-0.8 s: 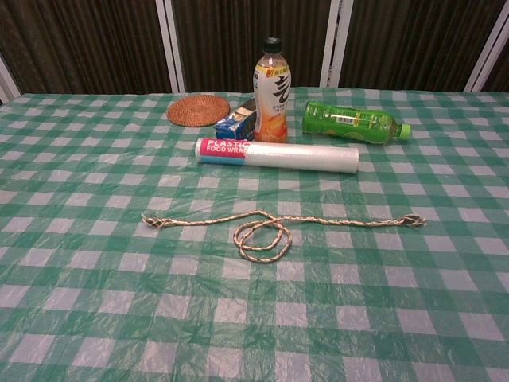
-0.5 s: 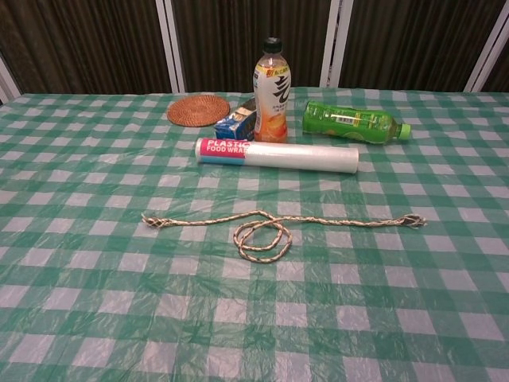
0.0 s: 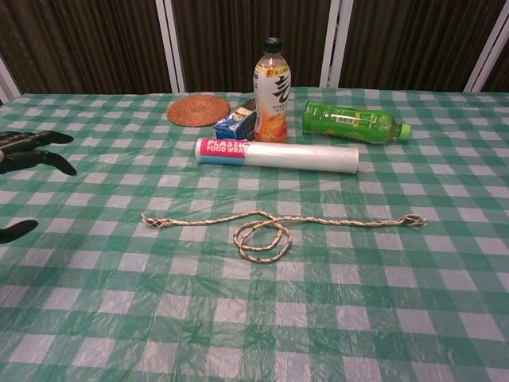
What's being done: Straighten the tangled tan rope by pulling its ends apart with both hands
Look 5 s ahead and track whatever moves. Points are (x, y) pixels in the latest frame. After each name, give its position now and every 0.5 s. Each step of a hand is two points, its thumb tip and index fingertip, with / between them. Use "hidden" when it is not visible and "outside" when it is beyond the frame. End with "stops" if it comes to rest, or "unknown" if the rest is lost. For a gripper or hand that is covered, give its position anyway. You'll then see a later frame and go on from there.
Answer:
tan braided rope: (276, 228) (276, 228) (276, 228) (276, 228) (276, 228) (268, 228) (257, 228) (250, 228) (250, 228) (249, 228) (256, 228)
left robot hand: (37, 224)/(76, 174) (119, 217)/(138, 192) (167, 225)/(179, 207) (165, 225)/(173, 214) (163, 224)/(167, 218) (143, 213)/(146, 206) (119, 213)/(121, 206) (105, 214)/(108, 208) (107, 213)/(110, 207) (105, 213)/(107, 206) (90, 203)/(92, 197)
right robot hand: outside outside outside outside outside outside outside (418, 221)/(407, 204) (395, 223)/(392, 215) (395, 226)/(394, 219) (422, 207)/(424, 201)

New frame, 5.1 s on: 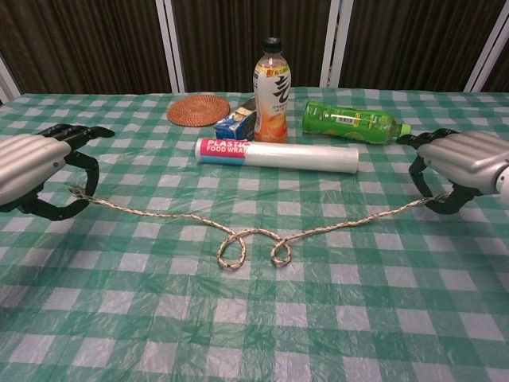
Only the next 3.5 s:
tan braided rope: (257, 228) (277, 216) (285, 193) (295, 212) (301, 219) stops
left robot hand: (87, 201)/(89, 195) (47, 189)/(49, 182) (43, 193)/(45, 188) (54, 203)/(57, 197) (63, 215)/(69, 208) (46, 212)/(77, 156) (0, 171)/(21, 116) outside
right robot hand: (427, 204)/(429, 197) (507, 176)/(507, 169) outside outside outside outside outside outside

